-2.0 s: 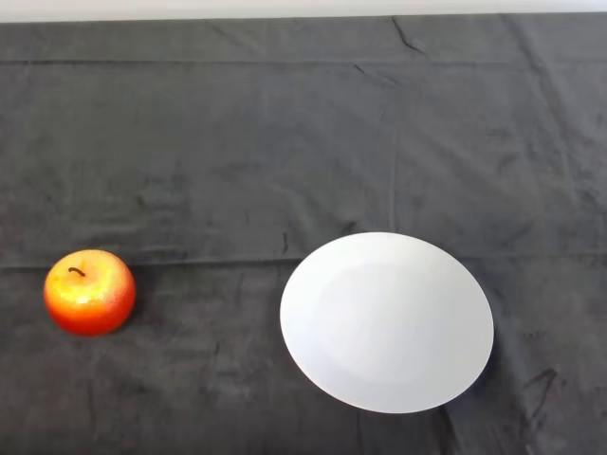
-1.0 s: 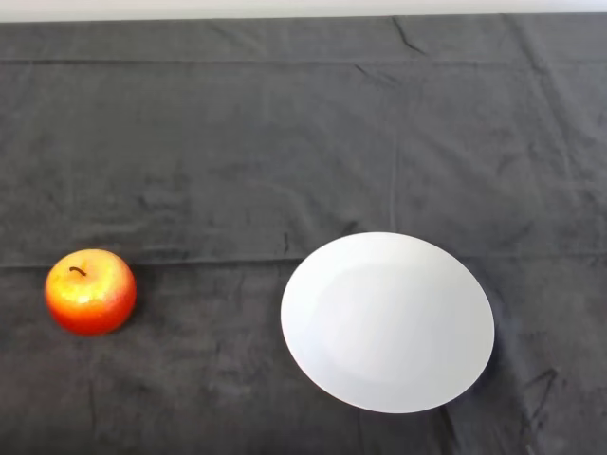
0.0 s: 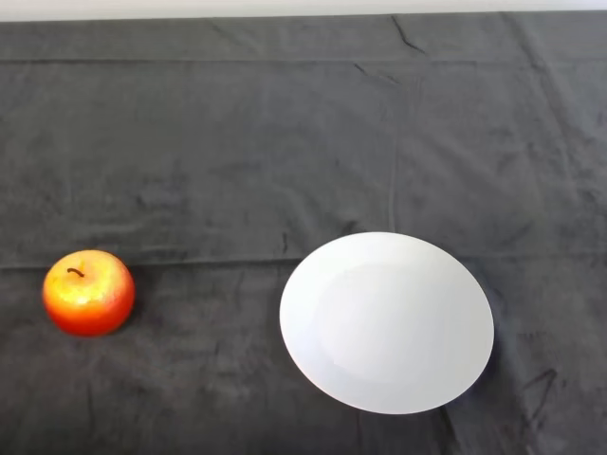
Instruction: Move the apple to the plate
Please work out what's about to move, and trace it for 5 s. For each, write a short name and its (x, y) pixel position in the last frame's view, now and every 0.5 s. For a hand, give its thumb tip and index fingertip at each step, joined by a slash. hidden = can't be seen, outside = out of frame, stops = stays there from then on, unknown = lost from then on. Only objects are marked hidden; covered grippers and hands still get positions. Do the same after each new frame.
red and yellow apple: (89, 293) (89, 293) (89, 293) (89, 293) (89, 293) (89, 293) (99, 297) (109, 300) (121, 308) (119, 308) (104, 272)
black robot hand: outside outside outside (6, 257)/(0, 175) (69, 291)/(0, 163) (104, 325)/(9, 172) (126, 339)/(46, 180) (139, 359)/(74, 200) (147, 339)/(136, 236) (146, 339)/(137, 254) (140, 302)/(119, 221)

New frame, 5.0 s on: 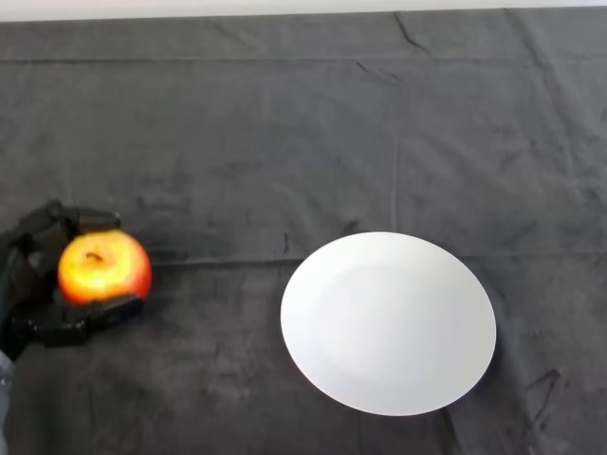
red and yellow apple: (104, 272) (118, 240) (181, 235) (250, 256) (312, 285) (357, 306) (358, 316) (354, 308) stops
black robot hand: (140, 302)/(119, 221) (157, 279)/(131, 189) (220, 279)/(197, 188) (284, 304)/(273, 210) (345, 336)/(342, 243) (386, 360)/(394, 269) (383, 391)/(375, 215) (369, 399)/(346, 191) (316, 354)/(267, 143) (259, 309)/(167, 92) (133, 256)/(0, 62)

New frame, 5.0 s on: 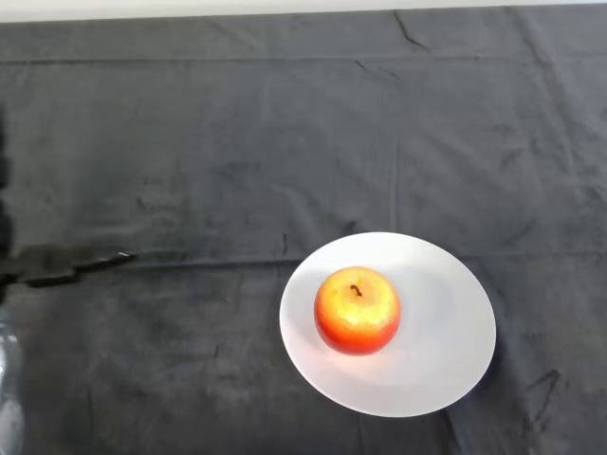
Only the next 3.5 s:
black robot hand: (133, 256)/(0, 62) (12, 234)/(0, 85) outside outside outside outside outside outside

